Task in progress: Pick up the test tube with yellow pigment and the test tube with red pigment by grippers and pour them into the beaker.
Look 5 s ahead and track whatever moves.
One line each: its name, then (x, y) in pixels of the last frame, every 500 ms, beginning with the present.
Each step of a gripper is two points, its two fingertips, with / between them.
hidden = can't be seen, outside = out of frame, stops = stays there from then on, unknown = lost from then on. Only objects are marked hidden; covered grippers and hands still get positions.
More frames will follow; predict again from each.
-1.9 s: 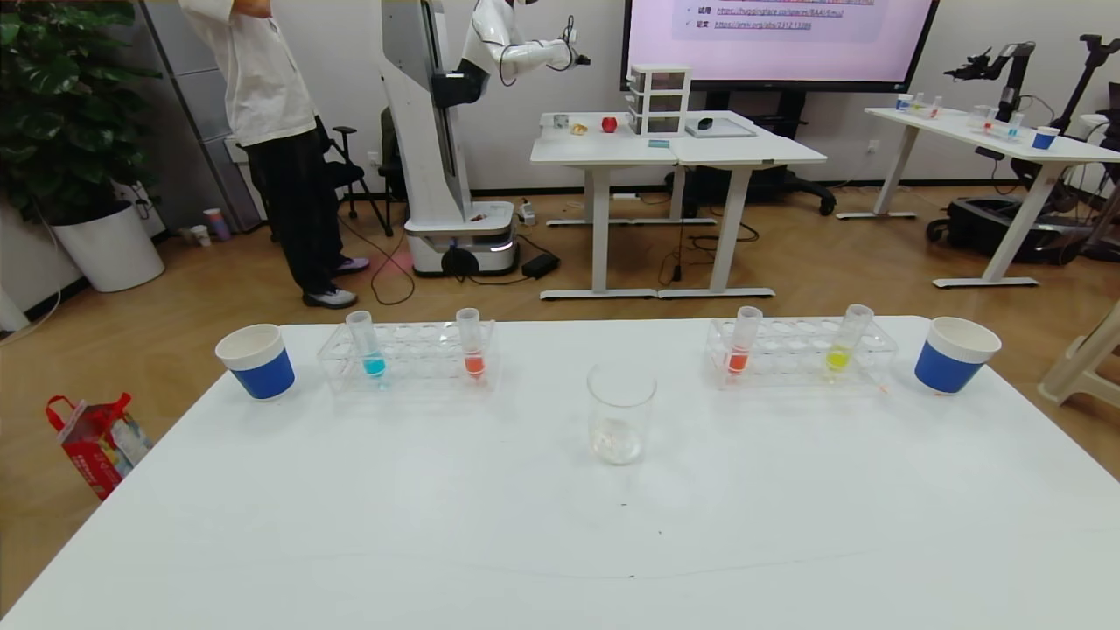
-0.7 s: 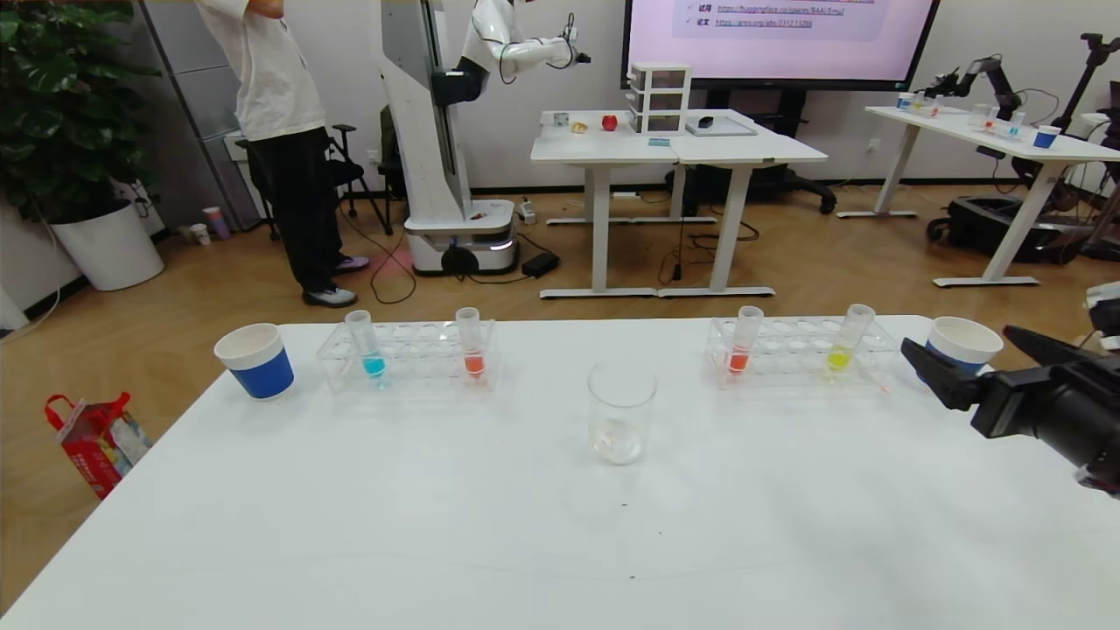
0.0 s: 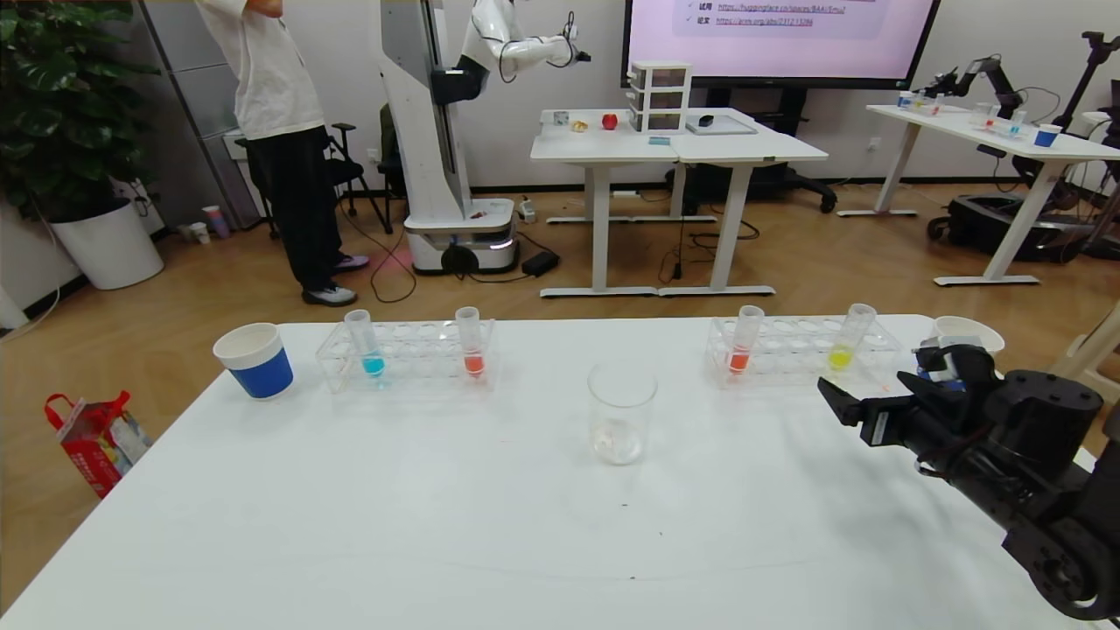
test tube with yellow pigment: (847, 343) (847, 343) (847, 343) (848, 342) (852, 335) (864, 310) (860, 278) (800, 265) (705, 257) (676, 273) (662, 287)
robot's right gripper: (828, 374)/(901, 371) (827, 324)/(898, 323) (818, 305)/(884, 305) (824, 301)/(870, 301) (841, 299)/(859, 299) (854, 269)/(874, 269) (858, 234)/(878, 233) (781, 217)/(798, 211) (677, 218)/(694, 206) (634, 248)/(648, 229) (623, 280)/(632, 257)

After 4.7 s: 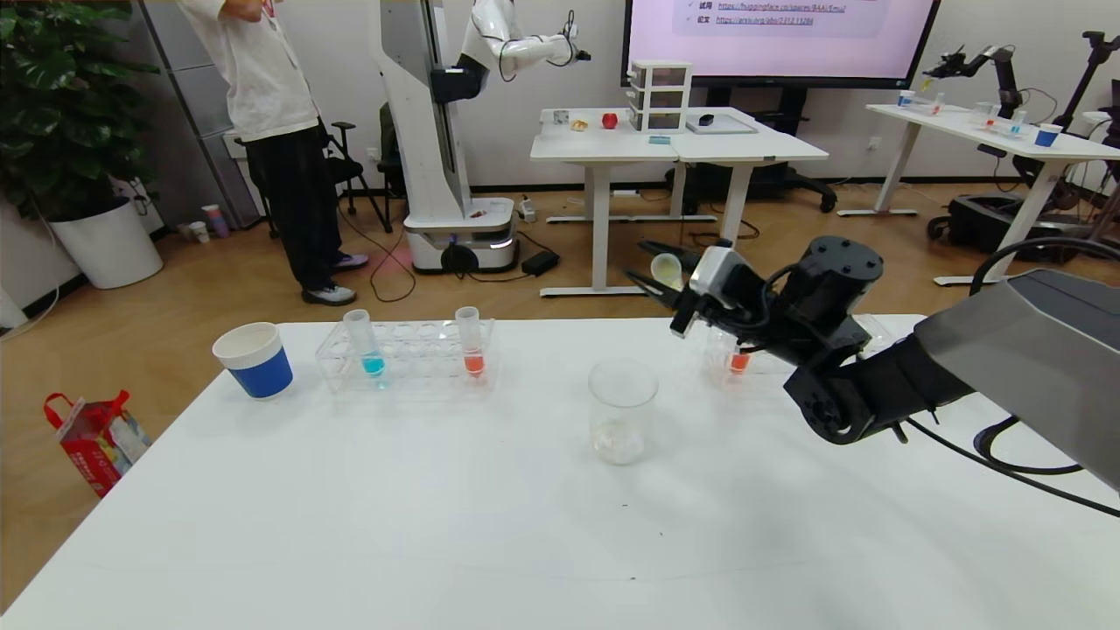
test tube with yellow pigment: (669, 277) (659, 293) (651, 300) (643, 306) (643, 309) (644, 311) (642, 303) (642, 296) (638, 297) (647, 285) (683, 257)
robot's right gripper: (628, 259)/(640, 239) (618, 285)/(626, 262) (607, 298)/(613, 275) (598, 305)/(603, 283) (597, 319)/(601, 298) (600, 315)/(604, 295) (598, 306)/(602, 287) (597, 299)/(600, 281) (591, 294)/(593, 277) (594, 294)/(598, 273) (639, 223)/(657, 201)

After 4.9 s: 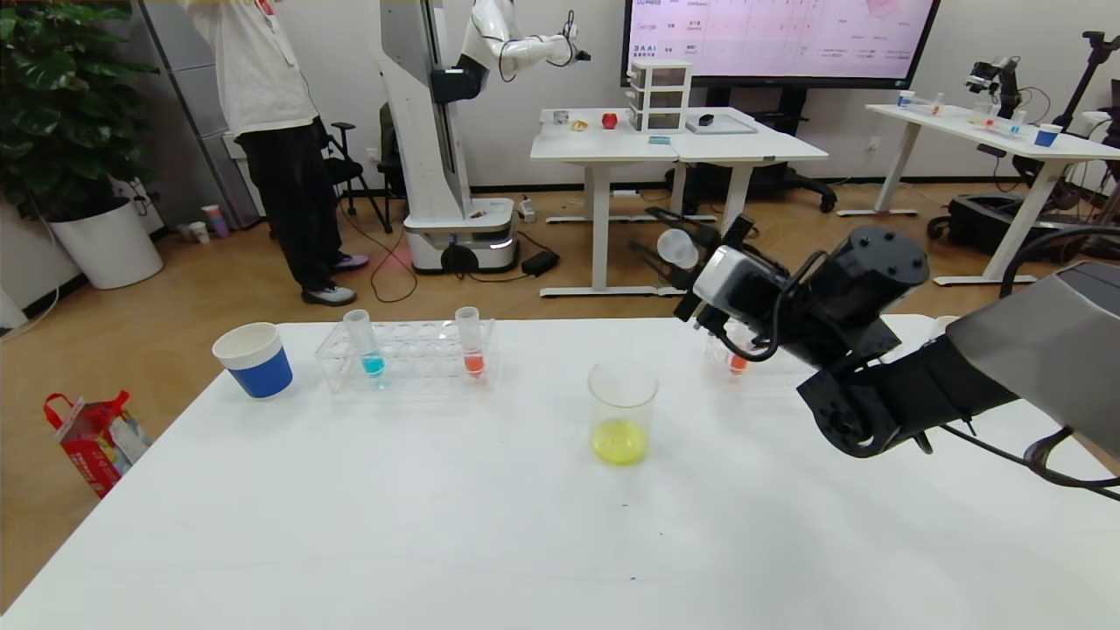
test tube with yellow pigment: (679, 254) (712, 277) (788, 283) (880, 283) (973, 278) (999, 289) (973, 319) (969, 330) (964, 341) (966, 352) (966, 352)
robot's right gripper: (632, 231)/(647, 208) (674, 238)/(696, 229) (725, 262)/(746, 257) (862, 241)/(885, 240) (959, 233)/(983, 234) (982, 247)/(1005, 248) (965, 267)/(987, 269) (960, 272)/(981, 273) (930, 269)/(1008, 274) (888, 227)/(965, 228) (820, 181)/(899, 180)

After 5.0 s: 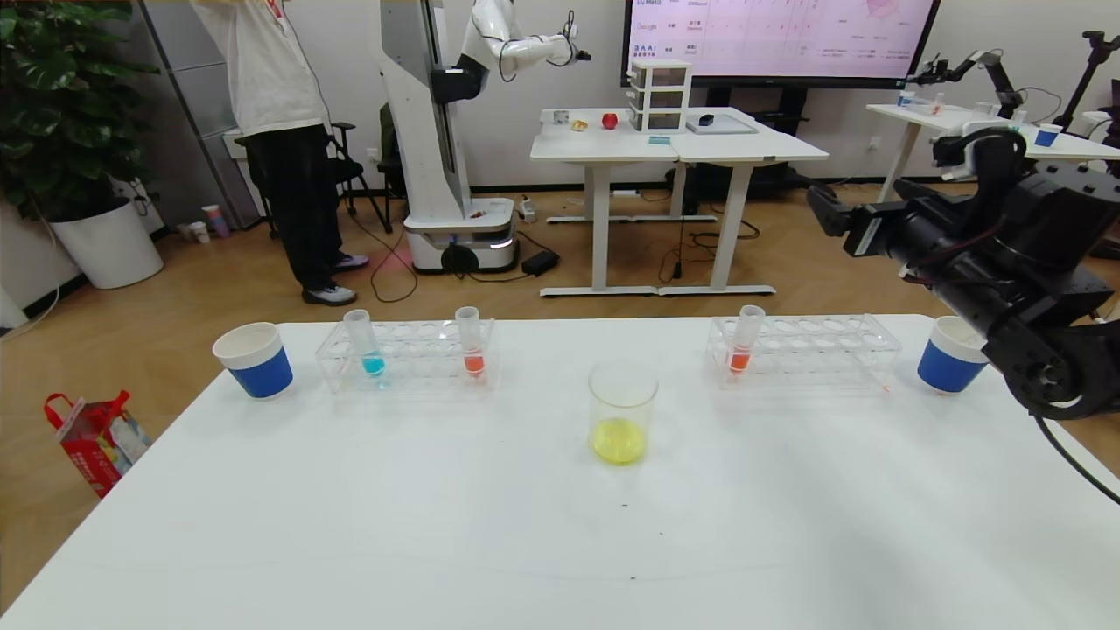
robot's left gripper: outside outside outside outside outside outside outside outside outside outside/(109, 473) (186, 326)/(294, 331)
robot's right gripper: (820, 181)/(899, 180) (974, 88)/(1084, 95) outside outside outside outside stops

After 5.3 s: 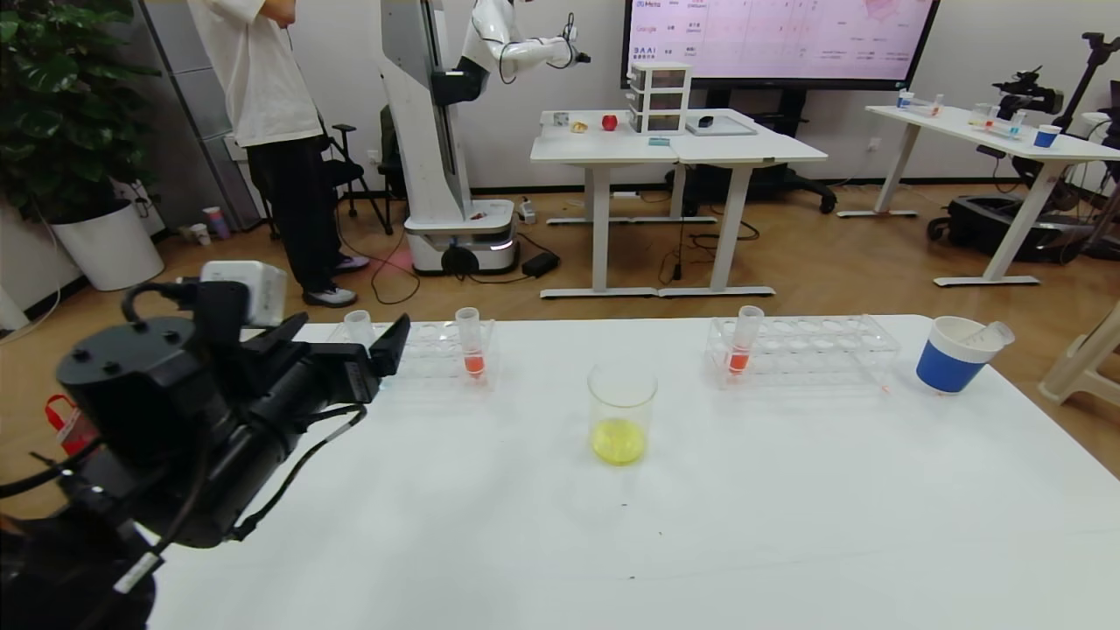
test tube with red pigment: (473, 347) (473, 347) (473, 347) (473, 347) (473, 347) (472, 346) (469, 338) (464, 311) (483, 296) (521, 304) (559, 313)
robot's left gripper: (303, 322)/(400, 324) (401, 347)/(483, 348) (434, 335)/(507, 334) (438, 323)/(506, 321) (440, 322)/(507, 320) (463, 318)/(479, 317) (463, 316)/(480, 315) (457, 281)/(476, 281) (486, 262)/(505, 266) (563, 270)/(579, 285) (603, 275)/(614, 297)

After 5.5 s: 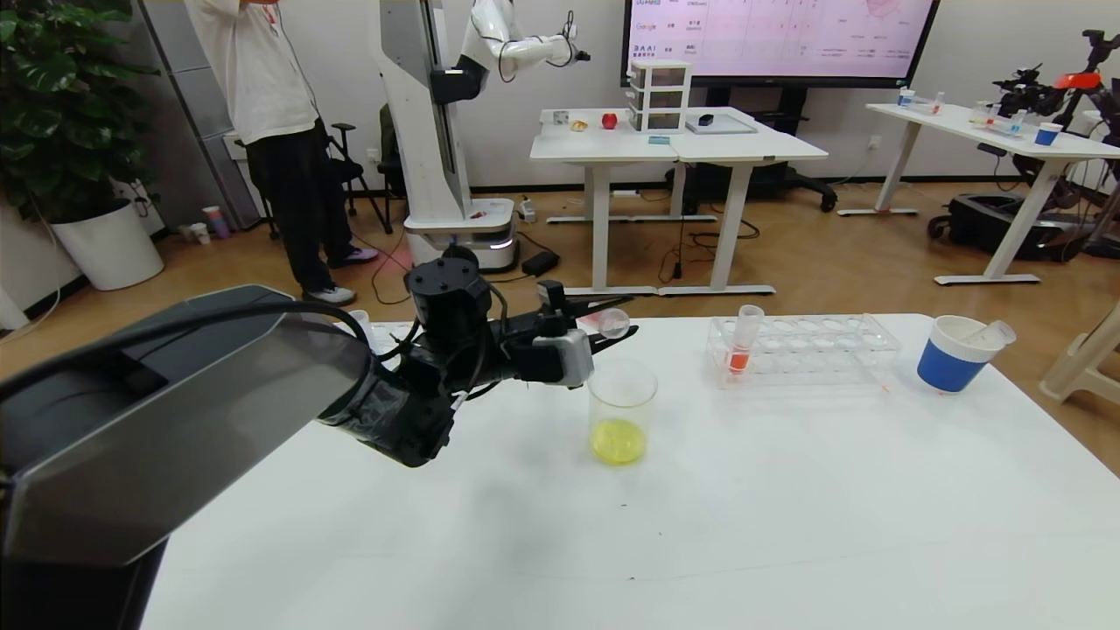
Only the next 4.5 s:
test tube with red pigment: (595, 322) (598, 323) (600, 323) (601, 324) (598, 324) (595, 309) (595, 311) (566, 297) (536, 287) (497, 270)
robot's left gripper: (635, 302)/(640, 324) (645, 311)/(647, 332) (643, 316)/(642, 335) (639, 320)/(637, 338) (640, 330)/(634, 345) (637, 320)/(629, 333) (638, 314)/(631, 329) (604, 287)/(608, 308) (544, 257)/(564, 264) (511, 242)/(532, 243)

